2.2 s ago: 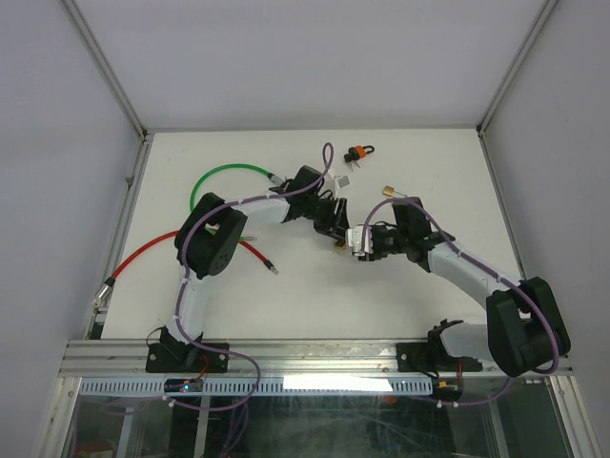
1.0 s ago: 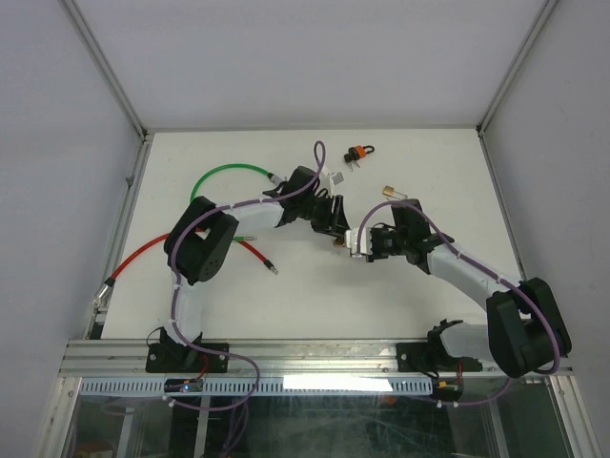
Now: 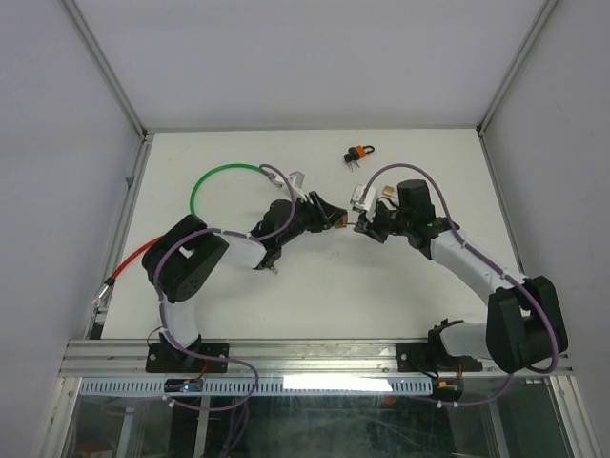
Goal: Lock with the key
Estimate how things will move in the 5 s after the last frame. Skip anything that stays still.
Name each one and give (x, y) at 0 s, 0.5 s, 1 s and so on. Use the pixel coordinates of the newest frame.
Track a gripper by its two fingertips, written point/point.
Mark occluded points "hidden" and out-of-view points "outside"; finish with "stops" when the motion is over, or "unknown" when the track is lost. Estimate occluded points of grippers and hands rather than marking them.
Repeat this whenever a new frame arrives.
large brass padlock: (344, 222) (345, 218) (353, 232) (355, 231) (354, 235) (351, 239) (343, 244) (341, 245) stops
robot's left gripper: (336, 211)/(344, 209) (331, 204)/(338, 204) (317, 193)/(328, 195) (296, 212)/(313, 226) (301, 230)/(308, 255) (320, 251)/(321, 270) (328, 239)/(334, 253) (335, 239)/(339, 249) (337, 246)/(340, 252) (337, 246)/(340, 253) (339, 251)/(340, 253)
robot's right gripper: (355, 227)/(355, 226) (356, 223)/(356, 222) (363, 229)/(363, 228) (367, 226)/(367, 225) (365, 234)/(366, 233) (362, 238)/(362, 237) (355, 244)/(355, 244) stops

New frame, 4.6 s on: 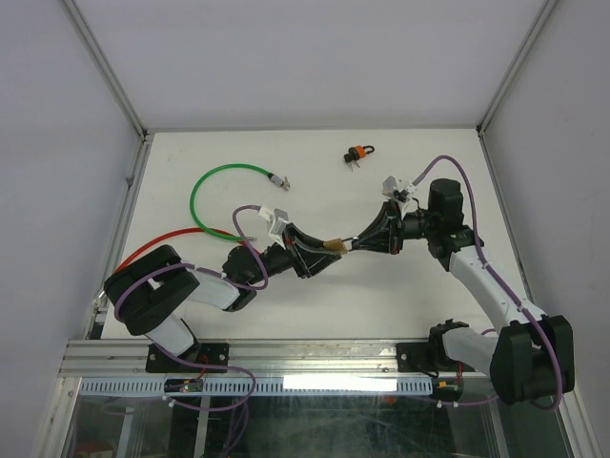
large brass padlock: (339, 246) (339, 249) (333, 250) (333, 252) (334, 257) (335, 263) (336, 269) (338, 273) (338, 278) stops
robot's left gripper: (337, 246)/(340, 253) (337, 251)/(338, 254) (329, 251)/(329, 254) (329, 252)/(329, 256) (329, 251)/(329, 255) (313, 234)/(320, 264) (325, 251)/(329, 272) (331, 269)/(333, 280) (332, 277)/(333, 282) stops
robot's right gripper: (351, 244)/(351, 244) (351, 249)/(351, 244) (353, 254)/(351, 237) (348, 252)/(347, 245) (346, 249)/(346, 248) (350, 251)/(350, 251) (348, 266)/(347, 266) (345, 273)/(345, 273) (343, 278)/(343, 277) stops

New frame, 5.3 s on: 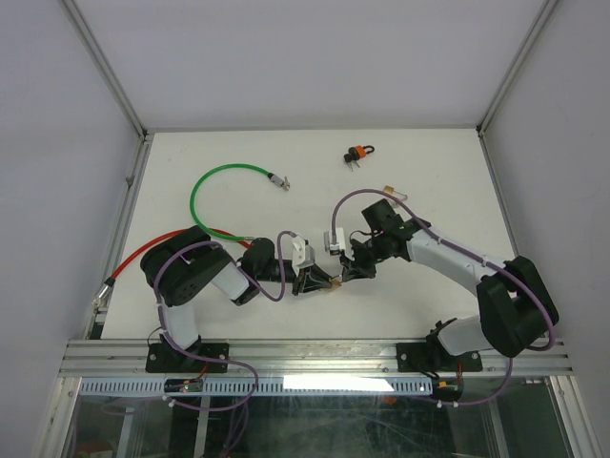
large brass padlock: (337, 281) (336, 281) (334, 281) (330, 281) (336, 270) (343, 258) (349, 250) (353, 244) (358, 239) (364, 240) (365, 240)
small silver key: hidden hidden hidden hidden hidden (330, 260) (332, 253) (337, 246) (342, 241) (348, 241) (349, 242)
robot's left gripper: (332, 281)/(332, 285) (331, 281)/(331, 285) (329, 281)/(329, 285) (326, 280)/(327, 284) (319, 269)/(323, 286) (307, 240)/(317, 263) (302, 243)/(309, 249) (286, 221)/(305, 232) (281, 239)/(296, 252) (295, 243)/(307, 258) (305, 234)/(317, 253)
robot's right gripper: (341, 278)/(341, 278) (338, 281)/(338, 281) (335, 282)/(335, 281) (330, 281)/(330, 281) (329, 280)/(329, 279) (348, 257)/(348, 257) (359, 247)/(359, 247) (361, 243)/(361, 242) (369, 239)/(369, 239) (376, 239)/(376, 239) (376, 239)/(377, 238)

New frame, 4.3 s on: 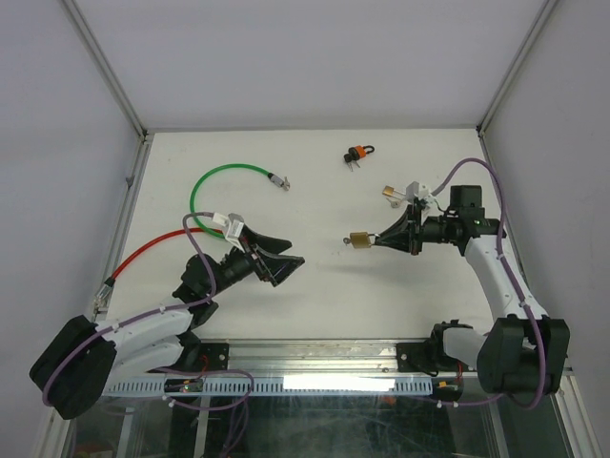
large brass padlock: (364, 239) (365, 240) (365, 241) (363, 244) (363, 244) (362, 245) (362, 245) (364, 243) (370, 232) (397, 224) (410, 229)
small silver key: (348, 240) (348, 241) (349, 243) (346, 245) (346, 245) (345, 246) (345, 246) (336, 243) (329, 239) (365, 239) (387, 239)
robot's left gripper: (290, 242)/(303, 257) (302, 238)/(314, 255) (308, 243)/(320, 262) (309, 246)/(316, 267) (324, 244)/(330, 255) (336, 247)/(343, 257) (342, 243)/(346, 247) (339, 250)/(340, 251) (321, 243)/(322, 244) (358, 237)/(358, 237) (380, 243)/(380, 244)
robot's right gripper: (375, 239)/(375, 239) (376, 239)/(377, 239) (374, 241)/(374, 241) (373, 243)/(373, 243) (373, 243)/(373, 243) (371, 244)/(371, 244) (371, 244)/(371, 244) (371, 245)/(371, 245) (379, 232)/(379, 232) (405, 219)/(405, 219) (415, 230)/(415, 230)

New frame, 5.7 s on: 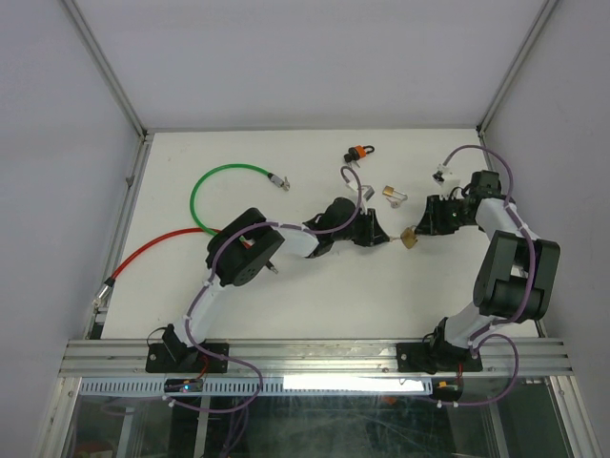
orange padlock with keys: (359, 153) (359, 153) (359, 153) (359, 153) (359, 153) (359, 153) (358, 154) (354, 168) (343, 210) (333, 249) (333, 248)
robot's left gripper: (384, 238)/(389, 239) (360, 224)/(371, 230) (325, 226)/(346, 242) (290, 233)/(315, 249) (278, 232)/(306, 247) (278, 233)/(306, 248) (279, 234)/(306, 249) (279, 233)/(306, 249) (279, 232)/(306, 248) (285, 244)/(306, 254) (302, 244)/(321, 248)
robot's right gripper: (416, 231)/(422, 230) (426, 219)/(435, 218) (419, 216)/(427, 212) (381, 180)/(392, 170) (349, 148)/(366, 143) (351, 150)/(367, 147) (352, 151)/(364, 148) (351, 155)/(361, 152) (332, 212)/(341, 207) (322, 243)/(335, 232) (359, 228)/(366, 214)

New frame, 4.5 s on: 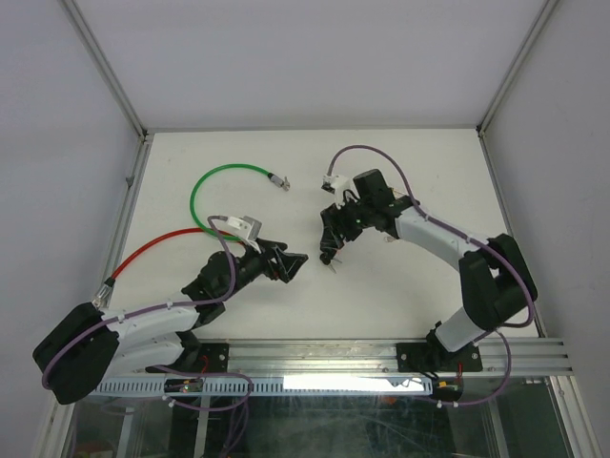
orange padlock with keys: (333, 249) (334, 248) (334, 247) (335, 247) (335, 247) (330, 248) (321, 253) (326, 257) (329, 264) (332, 271) (334, 273)
robot's left gripper: (285, 244)/(306, 254) (303, 243)/(323, 246) (310, 236)/(333, 246) (318, 240)/(339, 251) (323, 243)/(340, 253) (324, 243)/(336, 251) (311, 243)/(323, 253) (318, 249)/(326, 263) (330, 264)/(334, 280) stops
robot's right gripper: (322, 243)/(334, 232) (360, 228)/(367, 214) (369, 222)/(376, 207) (371, 221)/(378, 206) (372, 220)/(379, 206) (372, 221)/(380, 206) (371, 225)/(377, 210) (367, 246)/(369, 220) (362, 269)/(360, 236) (357, 272)/(355, 253) (353, 273)/(351, 262)

